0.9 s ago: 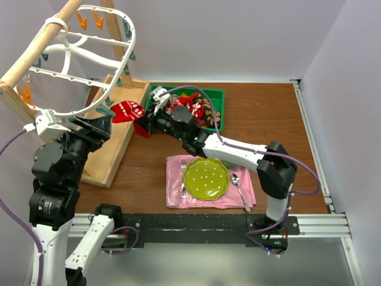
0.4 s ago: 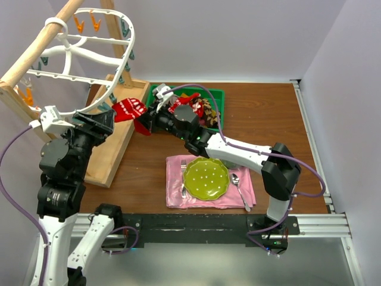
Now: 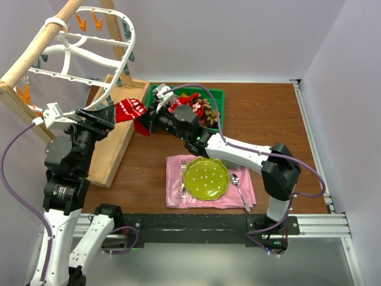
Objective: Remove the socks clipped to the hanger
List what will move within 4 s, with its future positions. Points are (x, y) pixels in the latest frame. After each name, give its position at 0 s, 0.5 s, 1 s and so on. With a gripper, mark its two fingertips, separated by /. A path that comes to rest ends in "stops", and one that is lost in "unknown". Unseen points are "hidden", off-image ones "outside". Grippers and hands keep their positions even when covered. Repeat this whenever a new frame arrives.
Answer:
red patterned sock: (132, 114) (132, 114) (133, 113) (141, 110) (149, 105) (165, 92) (169, 101) (172, 104) (174, 106)
robot's left gripper: (102, 112)/(113, 104) (102, 109)/(110, 103) (104, 104)/(105, 103) (102, 104)/(105, 103) (96, 116)/(110, 110) (115, 124)/(130, 125) (135, 137)/(148, 138) (141, 140)/(153, 141) (160, 144)/(172, 146)
robot's right gripper: (135, 115)/(135, 115) (135, 116)/(135, 116) (138, 113)/(138, 113) (149, 108)/(149, 108) (149, 108)/(149, 108) (168, 93)/(169, 93) (173, 104)/(175, 104) (167, 107)/(179, 107) (176, 100)/(193, 100)

